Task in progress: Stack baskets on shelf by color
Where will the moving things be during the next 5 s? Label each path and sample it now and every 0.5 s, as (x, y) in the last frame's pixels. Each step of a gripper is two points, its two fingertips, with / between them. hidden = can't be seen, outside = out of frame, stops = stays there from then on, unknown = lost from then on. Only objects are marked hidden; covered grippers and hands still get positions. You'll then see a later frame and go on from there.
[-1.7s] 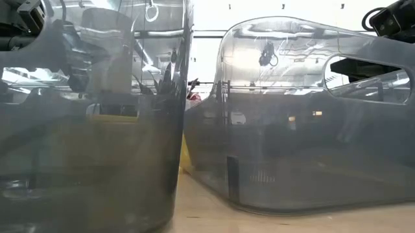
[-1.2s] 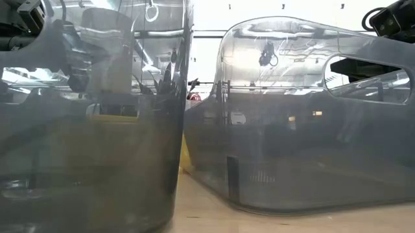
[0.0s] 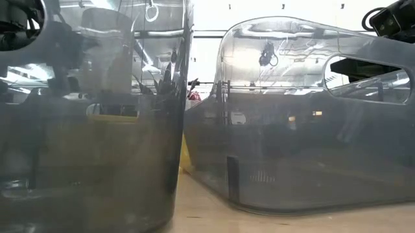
yellow slotted basket: hidden hidden hidden hidden hidden hidden hidden hidden (27, 40) (65, 60) (87, 95)
robot's left gripper: (97, 43)/(97, 40) (75, 22)/(75, 21) (23, 9)/(23, 7) outside outside outside outside outside outside (83, 65)/(83, 64) (111, 83)/(110, 83)

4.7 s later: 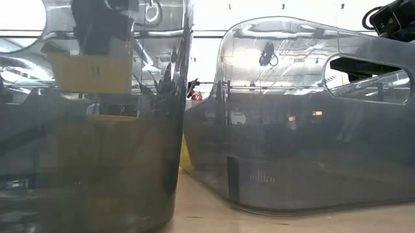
yellow slotted basket: (90, 74) (87, 101) (87, 115) (86, 126) (86, 128) (86, 134) (88, 137) (92, 138) (94, 138) stops
robot's left gripper: (100, 74)/(100, 73) (117, 86)/(117, 86) (116, 99)/(116, 99) (115, 101)/(110, 100) (123, 102)/(110, 100) (124, 111)/(116, 110) (117, 53)/(115, 46) outside outside outside outside

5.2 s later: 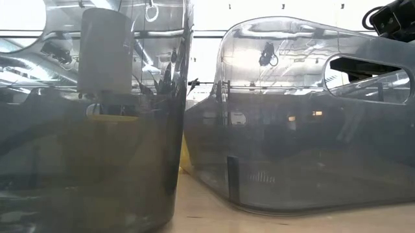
black slotted basket: hidden (10, 47) (49, 31) (74, 63) (77, 91) (71, 110) (70, 117) stops
robot's left gripper: outside outside (38, 44)/(38, 44) (69, 67)/(69, 67) (62, 91)/(62, 91) (47, 112)/(48, 112) (45, 111)/(55, 111) (55, 105)/(65, 104) (54, 114)/(60, 114) (60, 115)/(64, 115) (65, 115)/(72, 116)

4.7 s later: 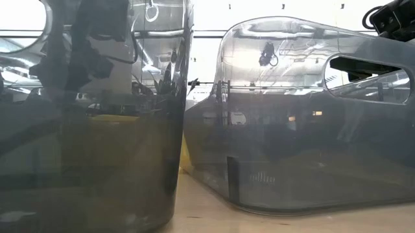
black slotted basket: (70, 118) (70, 118) (70, 118) (70, 118) (70, 118) (69, 118) (68, 118) (65, 114) (62, 109) (61, 101) (74, 82)
robot's left gripper: (62, 115)/(67, 116) (67, 117)/(73, 118) (71, 118)/(72, 119) (71, 112)/(71, 112) (66, 112)/(75, 112) (62, 121)/(69, 121) (63, 120)/(64, 120) (66, 109)/(67, 109) (69, 101)/(69, 101) (75, 94)/(76, 94) (77, 81)/(78, 80)

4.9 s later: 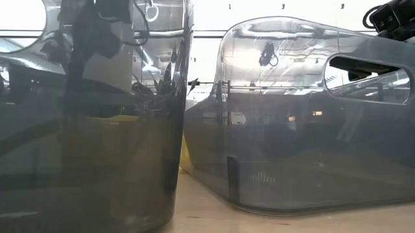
black slotted basket: (65, 92) (109, 46) (142, 18) (172, 11) (184, 15) (184, 36) (185, 49) (184, 43) (188, 40) (195, 34) (211, 33)
robot's left gripper: (76, 85)/(77, 84) (112, 41)/(112, 40) (139, 22)/(139, 21) (168, 16)/(169, 15) (170, 16)/(170, 15) (172, 37)/(173, 36) (176, 38)/(177, 37) (174, 36)/(175, 35) (175, 36)/(176, 35) (182, 33)/(182, 32) (181, 36)/(185, 30)
robot's right gripper: (325, 63)/(325, 63) (320, 63)/(319, 63) (316, 46)/(316, 46) outside outside outside/(240, 1) (210, 13)/(218, 27) (214, 24)/(220, 31) (210, 19)/(216, 26) (207, 39)/(212, 44) (211, 46)/(212, 46)

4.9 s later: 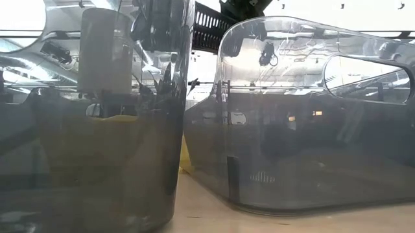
black slotted basket: (200, 30) (254, 46) (308, 63) (348, 76) (368, 84) (388, 92) (365, 103) (331, 115) (305, 118) (284, 115) (265, 90)
robot's left gripper: (182, 33)/(184, 29) (170, 45)/(180, 27) (163, 41)/(171, 27) (166, 39)/(172, 27) (166, 38)/(172, 26) (166, 38)/(172, 25) (169, 32)/(175, 18) (164, 27)/(169, 10) outside outside outside
robot's right gripper: (211, 46)/(211, 46) (246, 51)/(246, 51) (332, 46)/(332, 46) (361, 80)/(361, 80) (366, 108)/(366, 109) (387, 122)/(392, 124) (332, 89)/(341, 95) (299, 117)/(307, 121) (288, 141)/(295, 143) (294, 152)/(294, 152) (282, 109)/(282, 109)

